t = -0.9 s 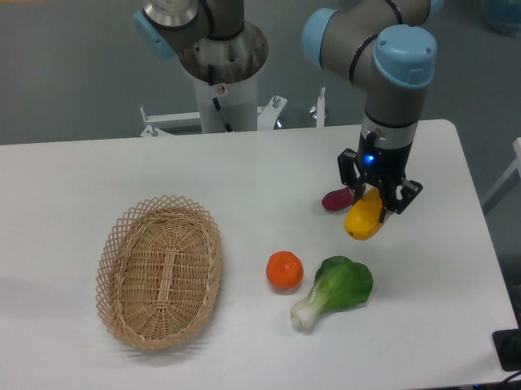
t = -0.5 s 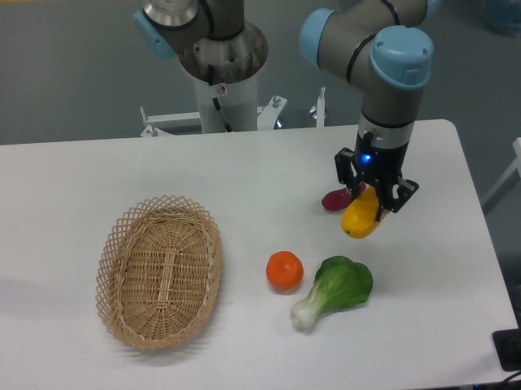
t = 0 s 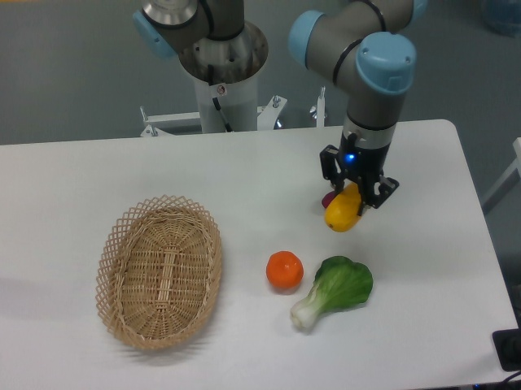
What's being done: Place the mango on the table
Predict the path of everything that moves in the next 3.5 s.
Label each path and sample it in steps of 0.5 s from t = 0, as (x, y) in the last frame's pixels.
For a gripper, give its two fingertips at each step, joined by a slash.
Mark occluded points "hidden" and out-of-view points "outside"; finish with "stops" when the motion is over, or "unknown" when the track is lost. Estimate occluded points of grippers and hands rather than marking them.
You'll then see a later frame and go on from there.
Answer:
yellow mango: (344, 207) (314, 204) (283, 201) (279, 197) (275, 193) stops
gripper: (360, 211)/(340, 199) (323, 206)/(305, 195) (290, 206)/(275, 194) (279, 200)/(265, 188) (285, 205)/(261, 183) (298, 213)/(268, 187) (347, 213)/(309, 189) (392, 189)/(350, 161)

